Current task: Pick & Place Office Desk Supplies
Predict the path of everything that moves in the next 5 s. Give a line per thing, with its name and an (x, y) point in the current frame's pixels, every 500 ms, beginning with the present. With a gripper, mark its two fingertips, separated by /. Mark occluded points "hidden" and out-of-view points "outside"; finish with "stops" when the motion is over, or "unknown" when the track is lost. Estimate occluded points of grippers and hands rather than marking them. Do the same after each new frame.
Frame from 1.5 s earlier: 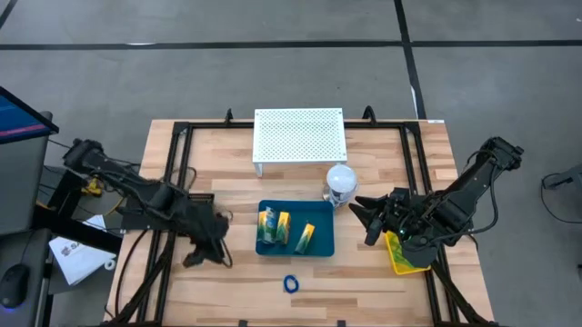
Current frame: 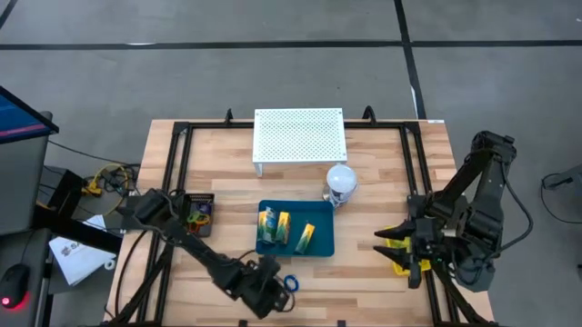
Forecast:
robot's left gripper: (278, 283)/(284, 289) (284, 278)/(290, 282) (284, 280)/(289, 284) (269, 286)/(269, 286) (207, 250)/(207, 250) (186, 216)/(186, 216) (184, 214)/(184, 214) (186, 211)/(190, 212) (194, 212)/(204, 215) (254, 229)/(259, 235) (288, 252)/(286, 264)
robot's right gripper: (373, 246)/(374, 233) (378, 251)/(378, 238) (378, 251)/(378, 237) (378, 251)/(378, 237) (375, 238)/(377, 226) (366, 223)/(369, 212) (361, 214)/(366, 204) (361, 214)/(366, 204) (361, 214)/(366, 204) (360, 214)/(364, 205) (362, 219)/(366, 209)

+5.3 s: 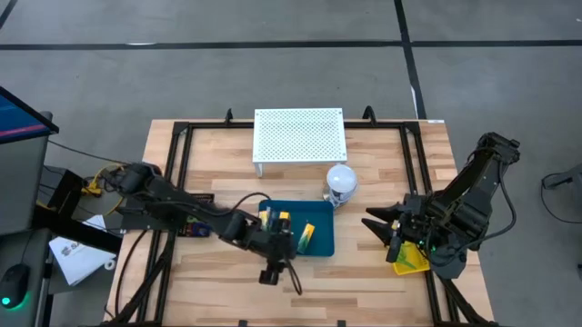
yellow and green juice carton: (305, 239) (305, 239) (305, 238) (305, 238) (306, 238) (306, 238) (304, 234) (305, 229) (306, 223) stops
robot's left gripper: (293, 254)/(290, 267) (294, 249)/(293, 263) (293, 251)/(293, 264) (293, 251)/(293, 264) (294, 252)/(295, 258) (295, 255)/(295, 255) (294, 254)/(294, 254) (295, 256)/(295, 256) (295, 259)/(295, 259) (298, 260)/(298, 260) (297, 265)/(297, 265)

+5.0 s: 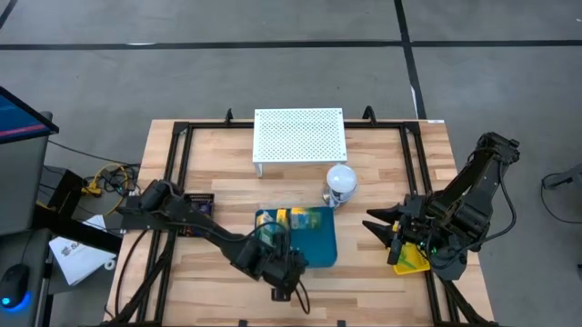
teal plastic tray: (296, 238) (291, 235) (275, 212) (251, 175) (227, 138) (218, 128) (226, 122) (220, 133) (215, 137) (224, 135) (242, 130)
green and blue juice carton: (266, 228) (261, 225) (243, 206) (216, 177) (194, 144) (195, 129) (206, 135) (202, 148) (206, 157) (218, 157) (235, 151)
yellow and green juice carton: (282, 225) (277, 221) (259, 200) (233, 168) (215, 133) (210, 119) (219, 108) (212, 116) (209, 131) (218, 134) (234, 127)
yellow and green juice carton: (306, 219) (302, 214) (285, 190) (259, 153) (238, 118) (223, 103) (222, 97) (214, 109) (209, 116) (216, 116) (232, 112)
robot's left gripper: (297, 265)/(297, 265) (296, 264)/(296, 264) (285, 251)/(285, 251) (262, 213)/(262, 213) (241, 165)/(241, 165) (237, 144)/(237, 144) (248, 128)/(248, 128) (249, 142)/(249, 142) (241, 140)/(241, 140) (248, 133)/(248, 133) (271, 128)/(271, 128)
robot's right gripper: (363, 221)/(367, 211) (363, 221)/(367, 211) (363, 220)/(367, 210) (363, 220)/(367, 210) (364, 215)/(369, 205) (365, 208)/(369, 200) (363, 205)/(368, 197) (362, 210)/(367, 202) (365, 220)/(369, 210) (370, 221)/(374, 211) (373, 222)/(376, 211)

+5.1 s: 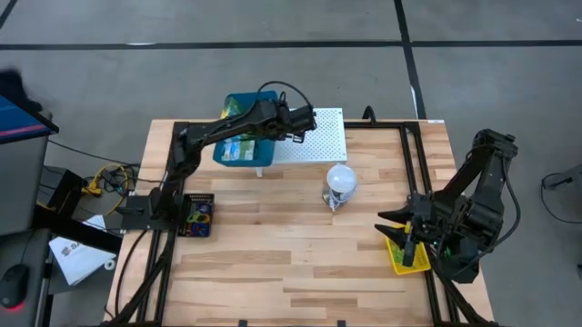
teal plastic tray: (246, 129) (245, 126) (254, 107) (287, 117) (292, 123) (286, 128) (280, 134) stops
green and blue juice carton: (238, 150) (234, 144) (234, 115) (277, 107) (282, 117) (276, 121) (270, 125) stops
yellow and green juice carton: (237, 125) (236, 120) (245, 100) (292, 106) (303, 111) (298, 118) (294, 124) stops
yellow and green juice carton: (236, 112) (236, 108) (253, 88) (312, 106) (316, 113) (306, 115) (296, 117) stops
robot's left gripper: (273, 129)/(273, 129) (272, 129)/(272, 129) (270, 119)/(270, 119) (280, 143)/(280, 143) (283, 147)/(283, 147) (276, 157)/(276, 157) (277, 151)/(277, 156) (282, 144)/(282, 155) (306, 140)/(312, 148) (313, 134)/(322, 140) (312, 140)/(321, 145)
robot's right gripper: (374, 224)/(378, 213) (376, 225)/(379, 214) (370, 213)/(374, 204) (366, 201)/(370, 194) (365, 196)/(370, 189) (354, 193)/(360, 188) (353, 190)/(359, 185) (353, 191)/(359, 186) (352, 193)/(358, 187) (351, 198)/(357, 192) (351, 200)/(357, 194)

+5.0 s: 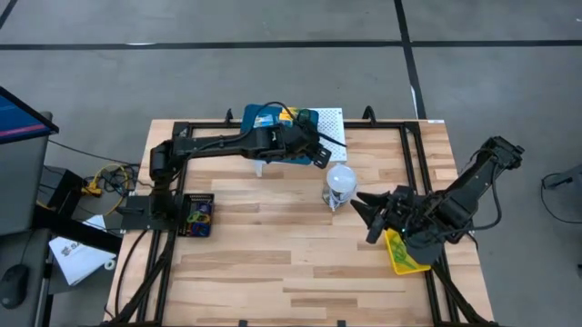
teal plastic tray: (278, 134) (278, 134) (286, 133) (294, 132) (289, 136) (282, 138) (277, 135) stops
green and blue juice carton: (269, 124) (269, 124) (275, 121) (281, 119) (278, 120) (278, 120) (277, 117) (274, 113) (279, 115) stops
yellow and green juice carton: (293, 124) (293, 124) (300, 125) (307, 126) (304, 132) (296, 138) (289, 135) (285, 129) (286, 134) stops
yellow and green juice carton: (296, 117) (296, 117) (305, 119) (315, 121) (312, 129) (305, 137) (299, 134) (294, 128) (296, 134) stops
robot's left gripper: (312, 140)/(321, 145) (313, 144)/(322, 149) (315, 150)/(320, 152) (314, 161)/(314, 161) (287, 168)/(287, 168) (268, 172)/(268, 172) (257, 161)/(257, 161) (257, 163)/(257, 163) (256, 162)/(256, 163) (256, 160)/(255, 164) (259, 148)/(259, 159)

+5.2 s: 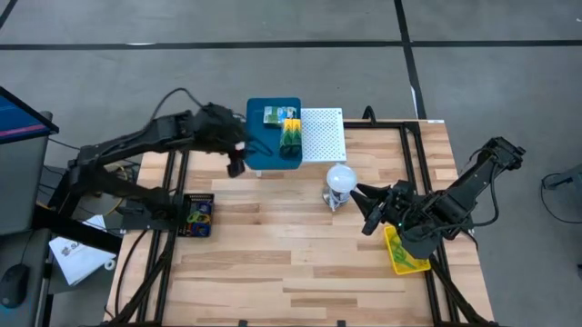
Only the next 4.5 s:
black mesh basket: (195, 215) (195, 215) (195, 215) (195, 215) (195, 215) (195, 215) (195, 215) (207, 218) (237, 227) (267, 235)
robot's left gripper: (255, 140)/(257, 151) (210, 179)/(217, 184) (203, 223)/(211, 231) (195, 244)/(200, 256) (207, 229)/(217, 231) (208, 222)/(218, 223) (207, 223)/(215, 224) (218, 228)/(218, 228) (227, 241)/(227, 241) (253, 253)/(253, 253)
robot's right gripper: (351, 191)/(357, 185) (350, 192)/(356, 186) (352, 201)/(358, 194) (351, 208)/(357, 200) (351, 208)/(356, 200) (352, 212)/(357, 204) (355, 215)/(359, 206) (355, 215)/(359, 206) (352, 215)/(357, 206) (357, 236)/(355, 221)

